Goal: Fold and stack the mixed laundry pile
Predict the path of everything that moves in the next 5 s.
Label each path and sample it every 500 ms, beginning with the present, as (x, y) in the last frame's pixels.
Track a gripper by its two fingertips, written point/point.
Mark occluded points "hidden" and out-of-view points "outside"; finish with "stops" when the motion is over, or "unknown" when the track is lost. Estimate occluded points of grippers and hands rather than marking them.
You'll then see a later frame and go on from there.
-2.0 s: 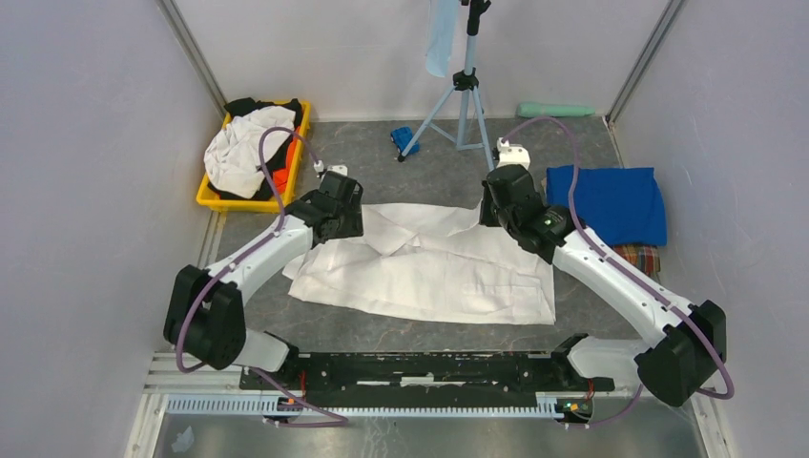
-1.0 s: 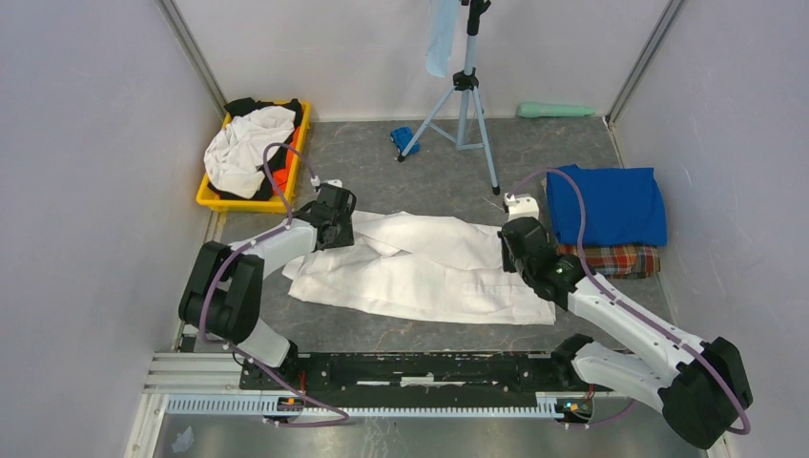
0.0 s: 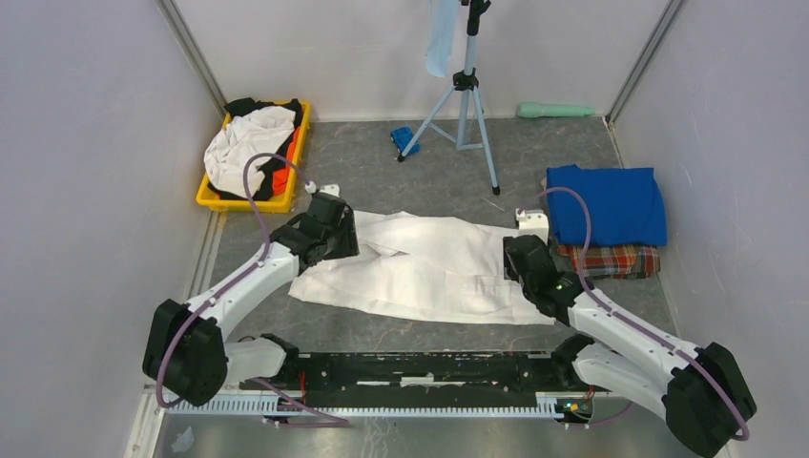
white shirt: (422, 267) (422, 267) (425, 266) (424, 263) (410, 261) (391, 264) (391, 264) (389, 264) (376, 260) stops
robot's left gripper: (337, 249)/(357, 247) (336, 299)/(355, 296) (343, 304)/(359, 301) (356, 254)/(367, 250) (356, 216)/(367, 214) (309, 204)/(330, 205) (306, 201)/(331, 200) (335, 200)/(349, 199) (335, 180)/(349, 180) (314, 181)/(346, 183) (301, 246)/(336, 239)
robot's right gripper: (511, 259)/(532, 258) (475, 231)/(496, 226) (479, 238)/(498, 235) (459, 259)/(477, 257) (411, 285)/(428, 281) (413, 305)/(432, 296) (433, 283)/(455, 272) (424, 301)/(441, 291) (408, 309)/(424, 298) (413, 312)/(433, 295) (427, 338)/(445, 327)

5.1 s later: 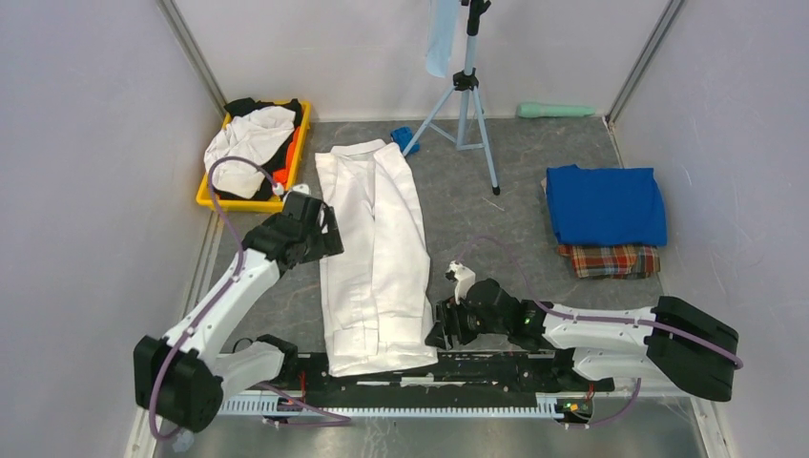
white shirt: (375, 259) (375, 259) (375, 259) (375, 259) (375, 259) (375, 259) (375, 259) (375, 259) (375, 253) (373, 233) (374, 220)
robot's left gripper: (302, 255)/(336, 246) (317, 281)/(349, 275) (325, 314)/(347, 312) (329, 352)/(343, 351) (329, 361)/(348, 360) (325, 362)/(351, 363) (329, 368)/(343, 368) (338, 367)/(338, 367) (356, 338)/(356, 338) (348, 297)/(348, 297) (331, 255)/(331, 255)
robot's right gripper: (426, 342)/(443, 332) (427, 354)/(433, 351) (436, 351)/(436, 351) (435, 352)/(435, 352) (435, 352)/(435, 352) (435, 352)/(435, 352) (435, 352)/(435, 352) (436, 352)/(436, 352) (435, 329)/(435, 329) (424, 281)/(424, 281) (419, 231)/(419, 231)

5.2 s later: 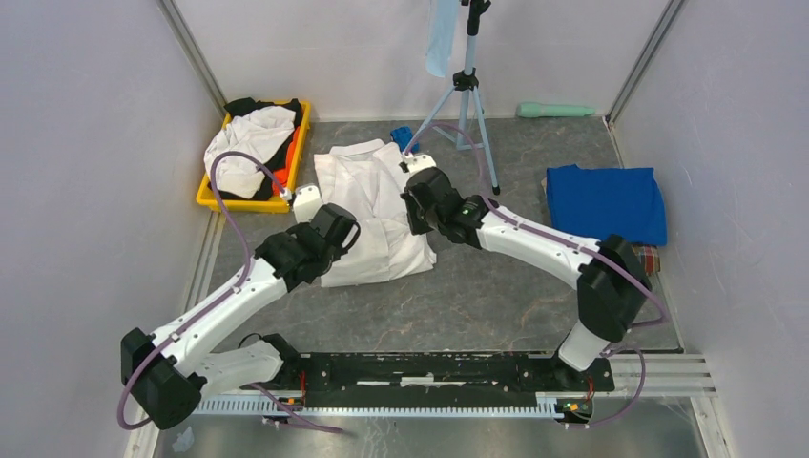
robot's left gripper: (329, 244)/(329, 244) (331, 224)/(331, 224) (336, 225)/(336, 225) (316, 229)/(345, 218) (337, 236)/(350, 233) (335, 266)/(343, 264) (331, 279)/(337, 276) (329, 281)/(334, 278) (336, 229)/(346, 225) (335, 218)/(343, 215) (332, 221)/(340, 219)
robot's right gripper: (412, 217)/(412, 217) (411, 205)/(411, 205) (412, 207)/(412, 207) (404, 207)/(409, 204) (394, 193)/(414, 182) (380, 216)/(385, 212) (371, 211)/(377, 207) (360, 179)/(371, 170) (396, 177)/(397, 176) (395, 200)/(395, 200) (394, 193)/(397, 191)

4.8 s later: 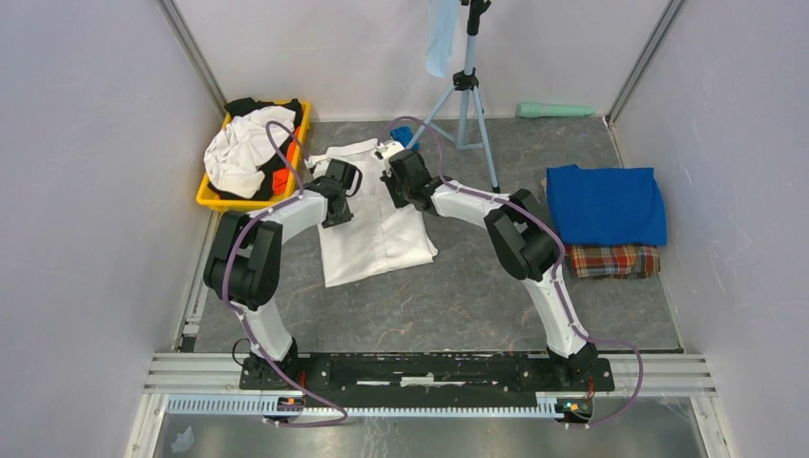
white shirt: (372, 213) (372, 211) (372, 211) (372, 211) (372, 213) (381, 227) (403, 246) stops
robot's left gripper: (332, 221)/(340, 219) (325, 219)/(347, 213) (312, 229)/(346, 220) (316, 260)/(350, 253) (317, 270)/(348, 261) (320, 290)/(348, 280) (339, 318)/(361, 312) (346, 333)/(361, 327) (355, 325)/(366, 313) (349, 330)/(362, 317) (354, 326)/(361, 317)
robot's right gripper: (396, 194)/(396, 194) (386, 186)/(400, 178) (418, 220)/(440, 216) (421, 253)/(438, 256) (426, 253)/(429, 254) (442, 274)/(442, 274) (463, 301)/(463, 301) stops

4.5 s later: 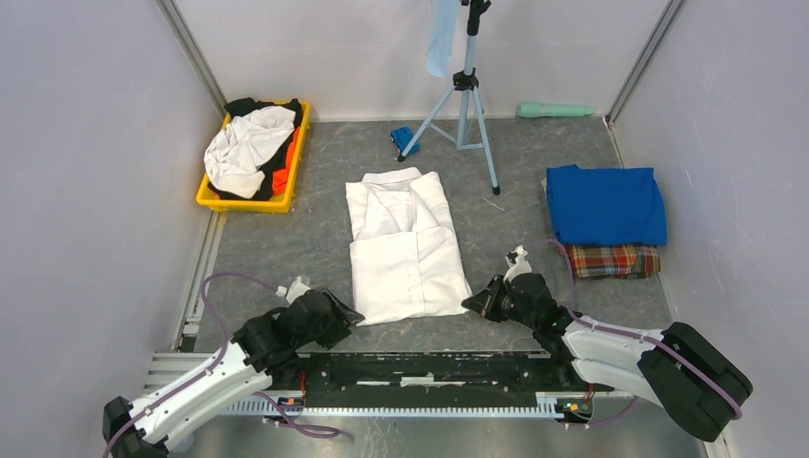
white shirt: (406, 248) (406, 248) (406, 248) (407, 250) (407, 241) (403, 223) (401, 217) (399, 208) (399, 199) (399, 194) (399, 192)
robot's left gripper: (349, 331)/(361, 317) (354, 326)/(361, 318) (359, 321)/(359, 321) (361, 324)/(361, 324) (362, 295)/(362, 295) (357, 248)/(357, 248) (340, 212)/(340, 212) (337, 186)/(337, 186) (343, 175)/(343, 175) (345, 174)/(345, 174) (333, 175)/(358, 158)
robot's right gripper: (464, 302)/(464, 302) (464, 302)/(464, 302) (464, 302)/(464, 302) (467, 305)/(467, 305) (468, 287)/(468, 287) (459, 232)/(459, 232) (451, 190)/(451, 190) (440, 160)/(440, 160) (435, 151)/(435, 151) (430, 154)/(432, 154) (427, 157)/(454, 159)

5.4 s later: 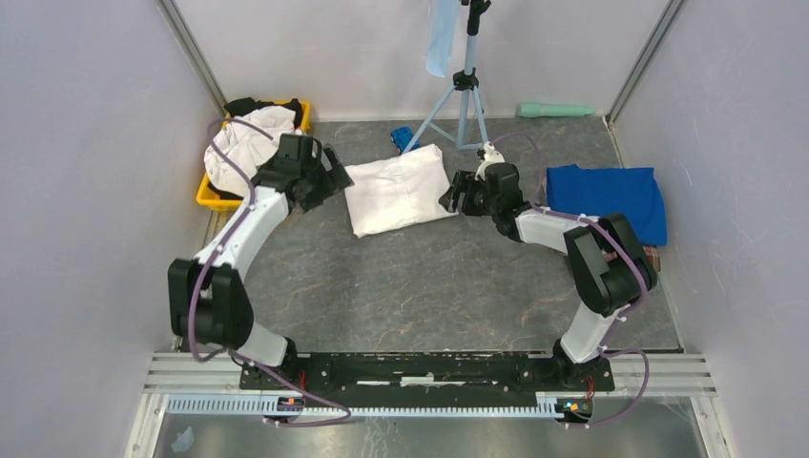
white shirt: (398, 191) (398, 192) (406, 203) (428, 241) (433, 250) stops
robot's left gripper: (325, 201)/(353, 184) (317, 238)/(348, 225) (320, 247)/(351, 235) (364, 269)/(393, 268) (395, 280)/(411, 281) (409, 270)/(422, 271) (409, 275)/(420, 276) (407, 265)/(424, 266) (386, 256)/(399, 256) (371, 274)/(382, 274) (360, 262)/(378, 262)
robot's right gripper: (442, 199)/(464, 200) (448, 208)/(455, 209) (449, 236)/(449, 236) (464, 296)/(470, 296) (486, 269)/(488, 269) (466, 233)/(466, 233) (477, 222)/(477, 222) (470, 197)/(473, 196) (448, 269)/(450, 268) (468, 289)/(471, 289) (475, 262)/(500, 263)

